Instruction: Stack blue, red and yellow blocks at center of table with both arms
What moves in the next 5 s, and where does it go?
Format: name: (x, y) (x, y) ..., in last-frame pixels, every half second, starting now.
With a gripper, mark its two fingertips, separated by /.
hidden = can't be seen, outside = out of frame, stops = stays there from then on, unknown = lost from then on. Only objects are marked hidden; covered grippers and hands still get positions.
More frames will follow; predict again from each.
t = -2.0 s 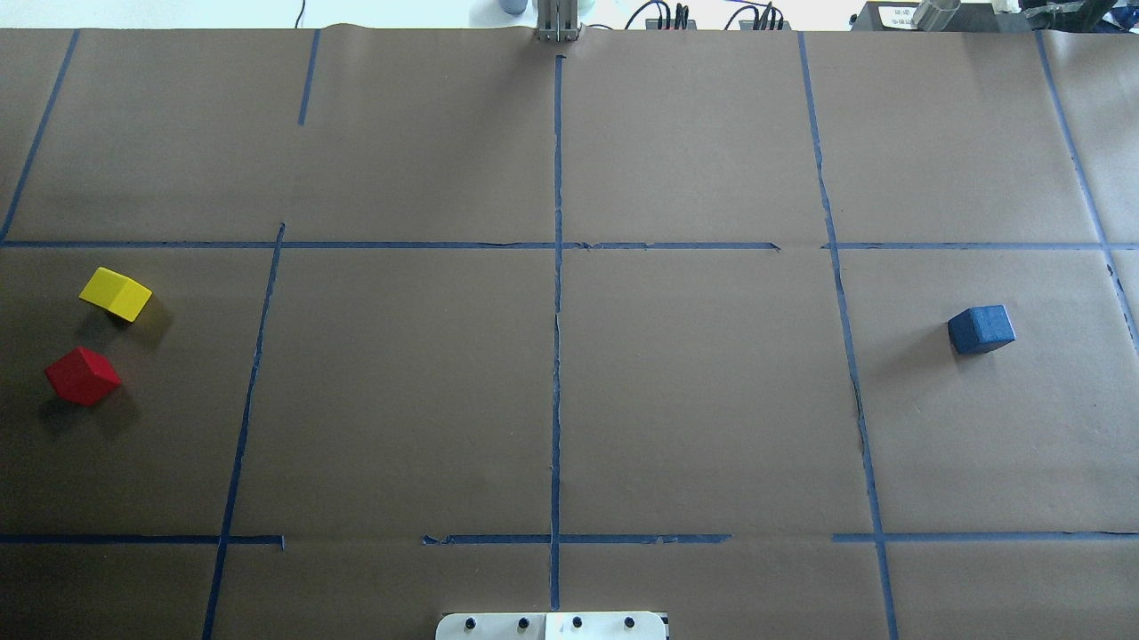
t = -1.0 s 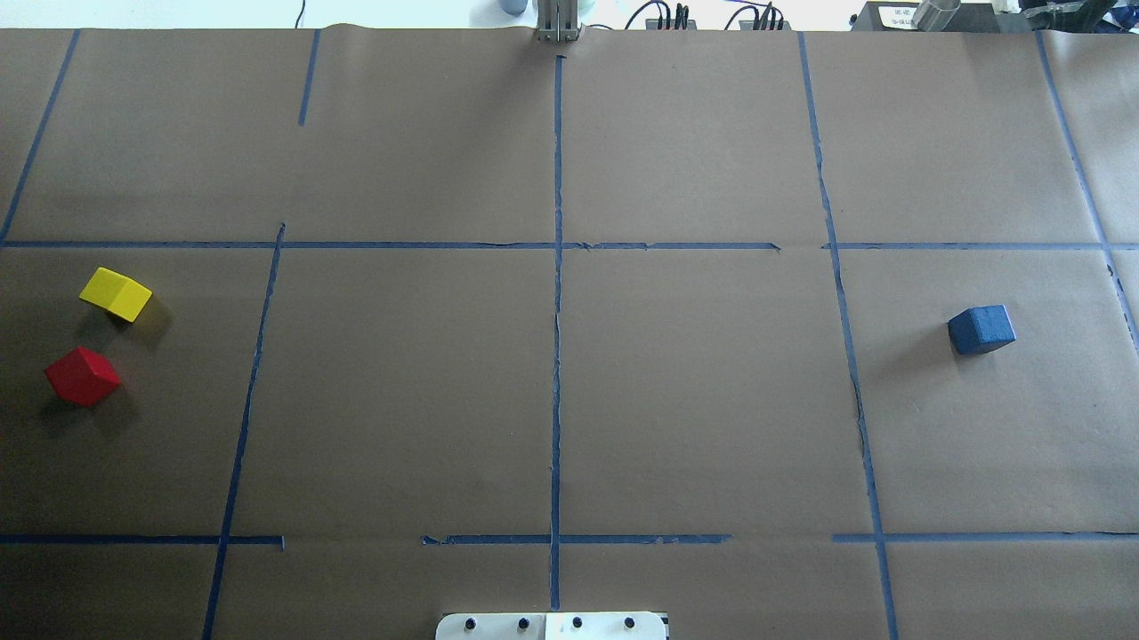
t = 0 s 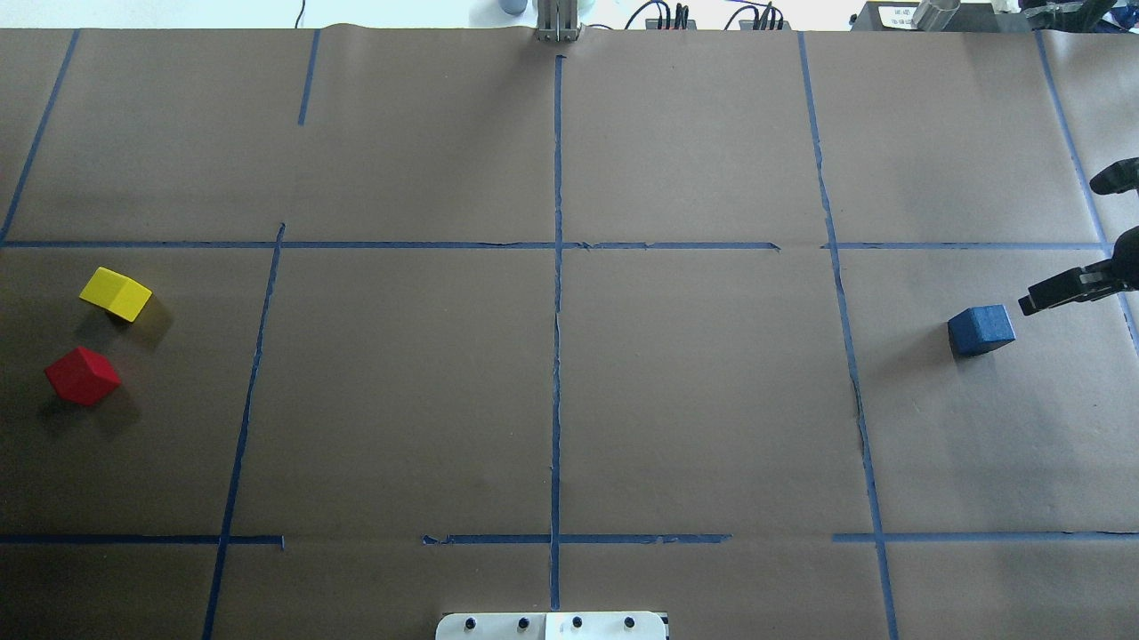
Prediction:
blue block: (981, 329) (981, 329) (981, 329) (961, 324) (904, 309) (847, 295) (671, 300) (530, 336) (532, 332) (543, 332) (547, 331)
robot's right gripper: (1000, 322)/(1062, 310) (975, 341)/(1036, 329) (958, 336)/(1017, 324) (956, 337)/(1009, 326) (954, 330)/(988, 323) (859, 301)/(894, 294) (647, 302)/(687, 300) (516, 333)/(555, 334) (513, 334)/(551, 336) (527, 332)/(564, 333) (528, 333)/(566, 334)

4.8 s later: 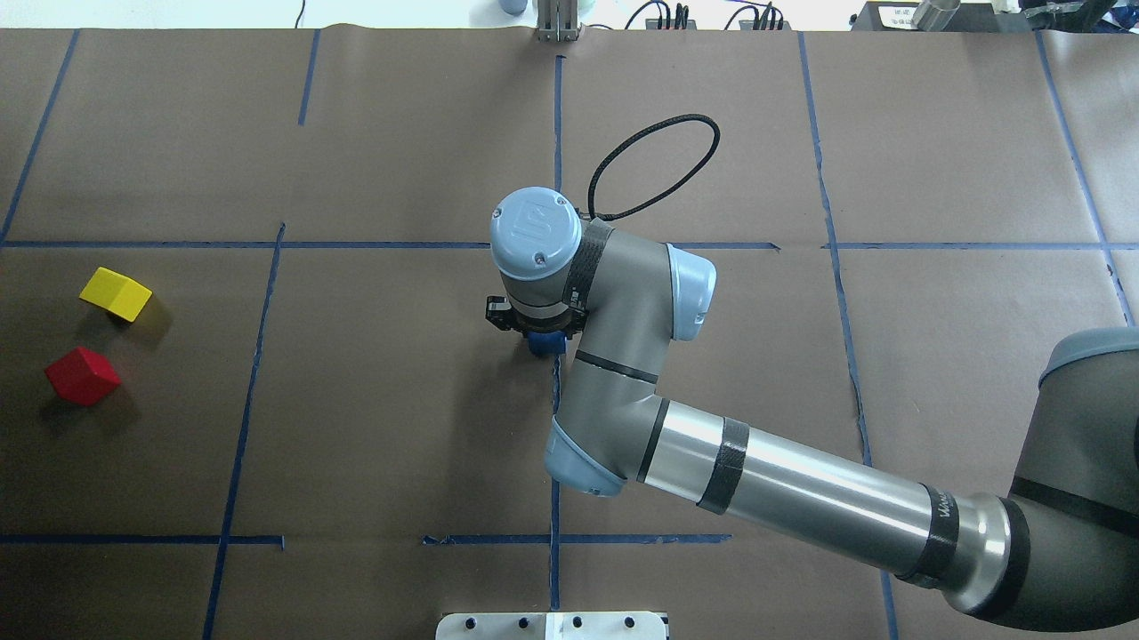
red block: (82, 375) (82, 375) (82, 375) (82, 375) (82, 375) (82, 375) (82, 375) (82, 375) (84, 373) (89, 367) (103, 354)
robot's left gripper: outside outside outside outside outside outside/(20, 337) (24, 334)/(54, 382) (43, 353)/(72, 400) (67, 353)/(90, 388) (82, 347)/(101, 373) (92, 336)/(121, 357)
robot's right gripper: (529, 332)/(566, 334) (515, 308)/(575, 311) (575, 230)/(645, 231) (795, 173)/(859, 162) (1060, 201)/(1115, 172) outside outside stops

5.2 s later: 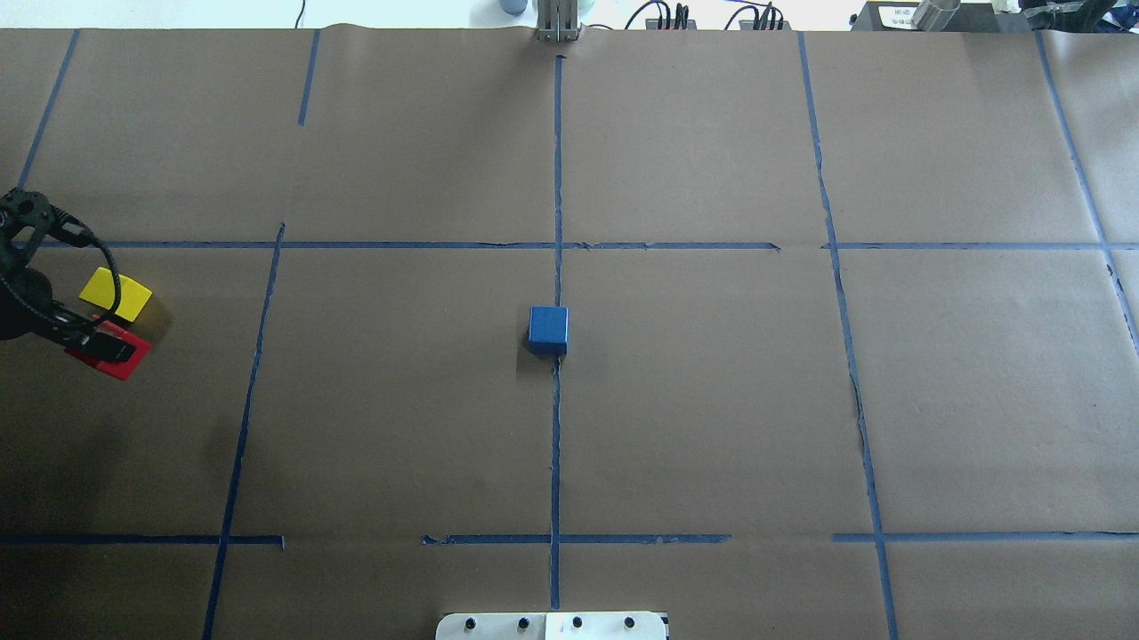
red block: (109, 348) (299, 345) (458, 320) (530, 318) (551, 328) stops
robot's left gripper: (106, 330)/(141, 347) (284, 332)/(329, 337) (450, 311)/(495, 309) (518, 308)/(561, 305) (532, 323)/(573, 321) (533, 324)/(574, 323) (528, 315)/(569, 314) (529, 315)/(570, 314) (528, 318)/(569, 317) (526, 319)/(574, 318) (509, 291)/(581, 290)

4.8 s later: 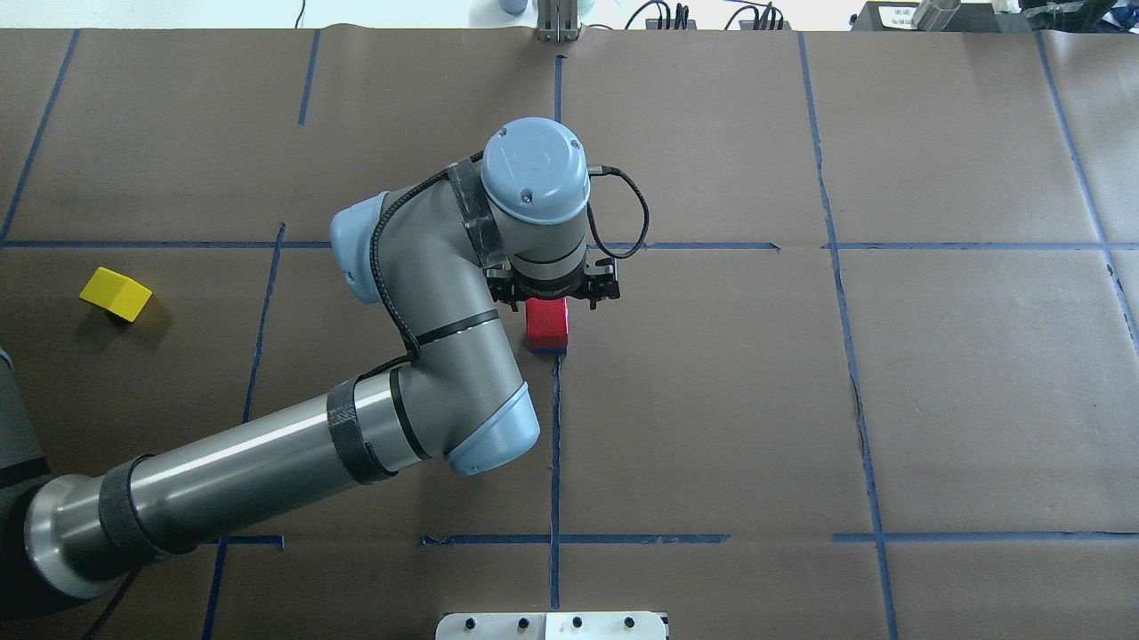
yellow block: (116, 293) (116, 293) (116, 293) (116, 293) (116, 293) (116, 293) (116, 293) (136, 286) (198, 255) (321, 259) (467, 285)
robot's left gripper: (522, 306)/(586, 305) (437, 264)/(508, 268) (240, 219)/(306, 241) (67, 223)/(125, 252) (63, 249)/(121, 268) (86, 268)/(142, 285) (99, 289)/(153, 307) (123, 292)/(159, 303) (202, 250)/(241, 256) (399, 276)/(443, 273) (538, 292)/(582, 287)

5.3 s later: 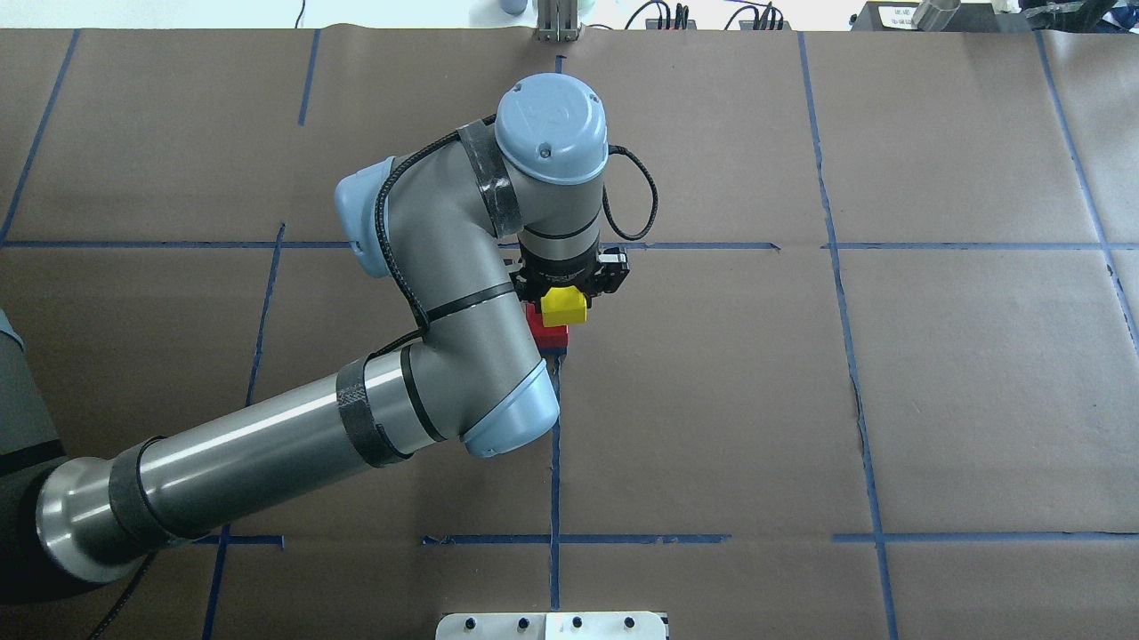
robot's left gripper: (541, 307)/(584, 303) (521, 316)/(564, 312) (523, 317)/(566, 313) (523, 317)/(567, 313) (512, 314)/(579, 309) (478, 283)/(556, 280) (291, 223)/(368, 240) (0, 157)/(70, 185) outside outside outside

